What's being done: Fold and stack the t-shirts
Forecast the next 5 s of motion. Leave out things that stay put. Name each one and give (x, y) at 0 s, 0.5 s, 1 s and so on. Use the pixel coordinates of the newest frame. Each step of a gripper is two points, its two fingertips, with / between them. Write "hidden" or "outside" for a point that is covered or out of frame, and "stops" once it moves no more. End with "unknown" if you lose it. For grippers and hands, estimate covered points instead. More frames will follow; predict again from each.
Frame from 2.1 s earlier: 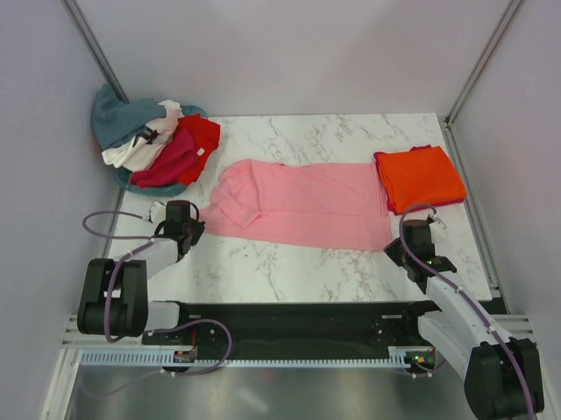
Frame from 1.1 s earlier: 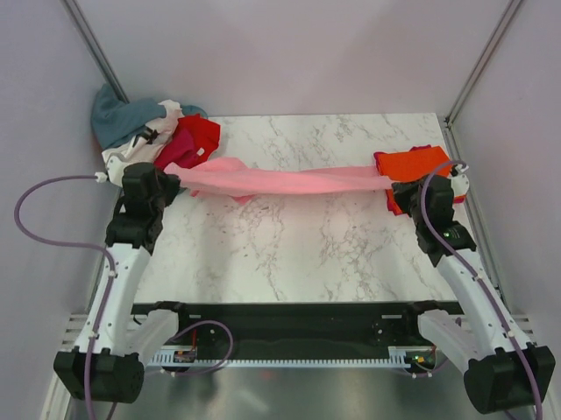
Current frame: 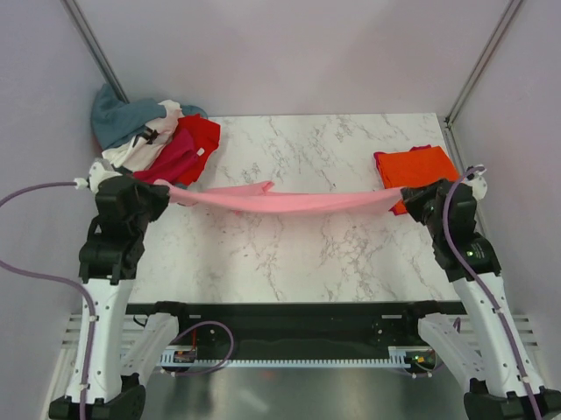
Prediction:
pink t-shirt: (279, 200) (261, 194) (281, 204) (272, 111) (288, 157) (295, 192) (295, 205) (293, 212) stops
robot's left gripper: (165, 187)/(165, 187) (109, 151)/(109, 151) (164, 146)/(164, 146) (158, 64)/(158, 64) (192, 167)/(192, 167) (197, 212)/(197, 212) (197, 248)/(197, 248) (184, 258)/(188, 250) (195, 217)/(200, 212) (232, 201)/(238, 199) (240, 200)/(243, 198)
robot's right gripper: (404, 190)/(404, 190) (450, 149)/(450, 149) (416, 149)/(416, 149) (423, 90)/(423, 90) (388, 174)/(388, 174) (384, 224)/(384, 224) (389, 246)/(389, 246) (386, 246)/(395, 256) (354, 217)/(357, 218) (296, 209)/(296, 209) (304, 214)/(304, 214)

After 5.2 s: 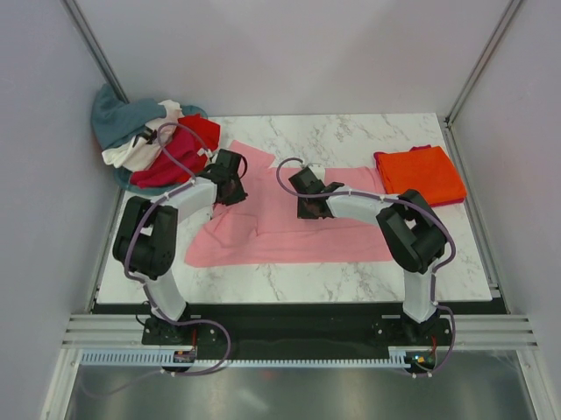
pink t-shirt: (293, 213) (289, 212) (288, 212) (288, 212) (288, 212) (279, 212) (277, 212) (277, 212) (281, 215) stops
robot's left gripper: (239, 200)/(242, 199) (215, 200)/(216, 199) (189, 193)/(191, 192) (203, 203)/(205, 202) (198, 224)/(199, 223) (187, 222)/(187, 222) (184, 223)/(184, 223) (201, 213)/(202, 213) (210, 228)/(210, 228) (209, 213)/(210, 212) (214, 171)/(221, 166)
robot's right gripper: (305, 214)/(305, 214) (305, 214)/(305, 214) (306, 216)/(306, 216) (308, 216)/(308, 216) (308, 215)/(308, 215) (274, 223)/(274, 223) (298, 224)/(298, 224) (349, 236)/(349, 236) (361, 250)/(361, 250) (375, 258)/(375, 258) (355, 187)/(364, 189)

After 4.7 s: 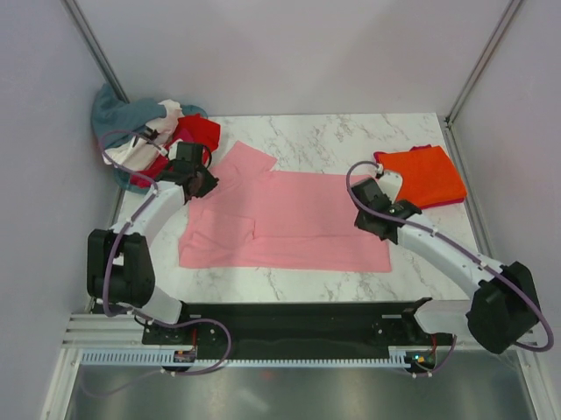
robot's left gripper: (212, 187)/(214, 186) (215, 167)/(224, 161) (219, 161)/(228, 155) (216, 161)/(224, 155) (217, 161)/(226, 155) (219, 162)/(228, 156) (224, 159)/(233, 155) (217, 169)/(228, 166) (223, 167)/(223, 167) (220, 159)/(220, 159) (211, 178)/(211, 178)
robot's right gripper: (366, 222)/(366, 222) (359, 177)/(369, 180) (376, 176)/(385, 180) (378, 172)/(385, 175) (374, 176)/(383, 180) (386, 179)/(386, 179) (387, 179)/(387, 179) (385, 179)/(385, 179) (382, 179)/(382, 179) (382, 180)/(382, 180) (388, 187)/(388, 187)

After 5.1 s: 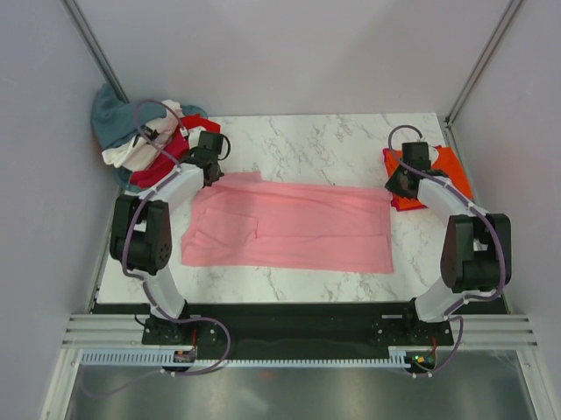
pink t-shirt: (287, 225) (287, 228) (287, 230) (287, 232) (287, 234) stops
robot's left gripper: (208, 177)/(208, 177) (202, 187)/(202, 187) (205, 186)/(205, 186) (203, 189)/(203, 189) (200, 205)/(200, 205) (197, 213)/(197, 213) (189, 217)/(198, 211) (190, 208)/(199, 200) stops
robot's right gripper: (391, 189)/(391, 189) (395, 194)/(395, 194) (401, 186)/(401, 186) (400, 197)/(400, 197) (398, 218)/(398, 218) (397, 227)/(397, 227) (389, 215)/(395, 220) (297, 206)/(307, 209) (251, 202)/(260, 205) (247, 203)/(252, 204) (251, 208)/(251, 208)

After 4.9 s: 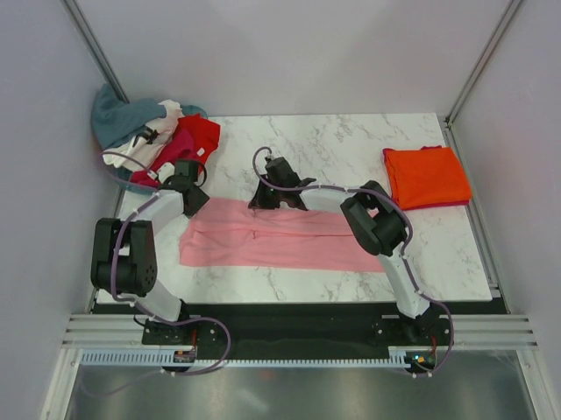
robot's left gripper: (194, 210)/(202, 202) (193, 207)/(200, 199) (196, 208)/(203, 201) (195, 207)/(202, 201) (199, 204)/(206, 198) (209, 201)/(216, 195) (204, 204)/(210, 199) (201, 203)/(208, 197) (200, 199)/(206, 193) (201, 203)/(208, 198) (201, 205)/(207, 200)
robot's right gripper: (251, 206)/(251, 206) (245, 213)/(245, 213) (248, 225)/(248, 225) (245, 251)/(246, 251) (247, 255)/(258, 252) (259, 228)/(269, 226) (286, 240)/(296, 238) (287, 230)/(297, 229) (235, 221)/(245, 219) (226, 219)/(235, 217) (225, 220)/(231, 219)

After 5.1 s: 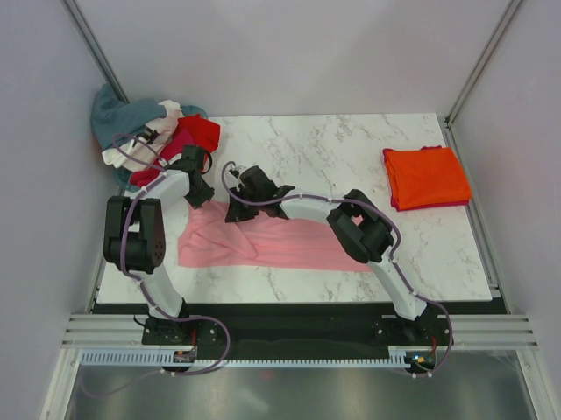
pink t-shirt: (283, 237) (283, 237) (283, 237) (282, 238) (282, 238) (282, 238) (282, 238) (282, 238) (282, 238) (281, 234) (291, 228)
robot's left gripper: (201, 205)/(207, 200) (201, 206)/(207, 201) (201, 205)/(207, 201) (201, 205)/(206, 201) (202, 197)/(208, 192) (204, 196)/(210, 191) (213, 201)/(217, 197) (218, 219)/(218, 219) (219, 220)/(219, 220) (234, 207)/(234, 207) (288, 175)/(288, 175)
robot's right gripper: (227, 221)/(229, 220) (225, 230)/(225, 230) (212, 248)/(212, 248) (210, 268)/(222, 267) (236, 245)/(236, 245) (248, 268)/(248, 268) (269, 243)/(269, 243) (347, 238)/(347, 238) (356, 254)/(356, 254) (348, 258)/(348, 258) (292, 280)/(292, 280)

